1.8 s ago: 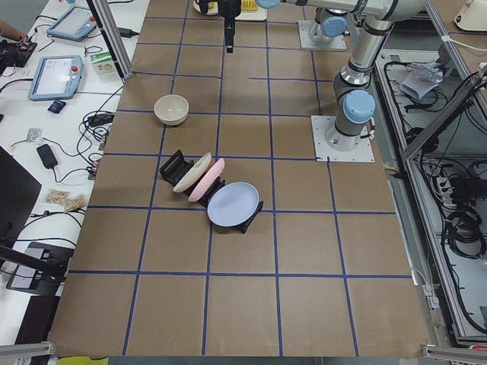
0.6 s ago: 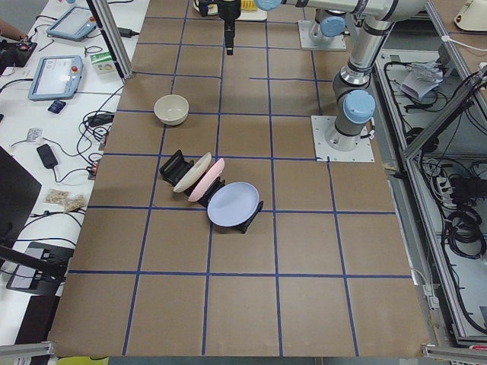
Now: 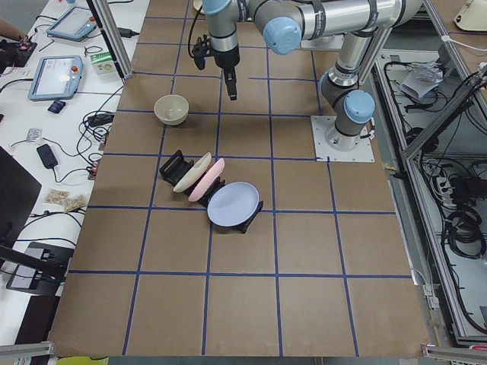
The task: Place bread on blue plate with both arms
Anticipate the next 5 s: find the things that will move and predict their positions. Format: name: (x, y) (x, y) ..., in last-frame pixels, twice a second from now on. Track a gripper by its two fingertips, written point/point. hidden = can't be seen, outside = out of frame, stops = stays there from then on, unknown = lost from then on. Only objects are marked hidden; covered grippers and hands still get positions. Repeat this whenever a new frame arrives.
blue plate: (233, 204) (233, 204) (233, 204) (233, 204) (233, 204) (233, 204) (234, 202) (235, 174) (236, 143) (237, 113) (233, 100)
right gripper: (234, 100)/(233, 97) (238, 129)/(237, 126) (243, 214)/(242, 211) (235, 239)/(236, 234) (229, 243)/(231, 237) (230, 243)/(231, 237) (230, 242)/(231, 237) (230, 209)/(230, 204) (230, 173)/(230, 169) (230, 138)/(230, 134) (226, 121)/(226, 117)

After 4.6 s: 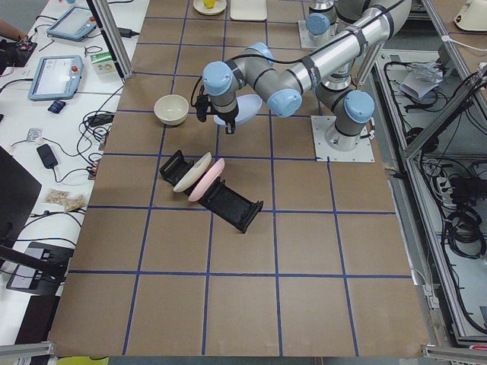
blue plate: (237, 109) (233, 99) (228, 88) (223, 77) stops
yellow ridged bread: hidden hidden hidden (234, 9) (233, 30) (231, 52) (229, 70) (226, 75) (223, 78) stops
right gripper: (230, 134)/(230, 130) (226, 120)/(226, 116) (222, 105)/(222, 101) (218, 91)/(218, 87) (222, 76)/(222, 73) (225, 62)/(225, 59) (229, 51)/(229, 48) (230, 54)/(230, 51) stops
left gripper: outside outside outside (231, 11)/(231, 7) (230, 32)/(230, 28) (228, 54)/(228, 50) (226, 73)/(226, 68) (222, 78)/(222, 73) (220, 81)/(220, 76) outside outside

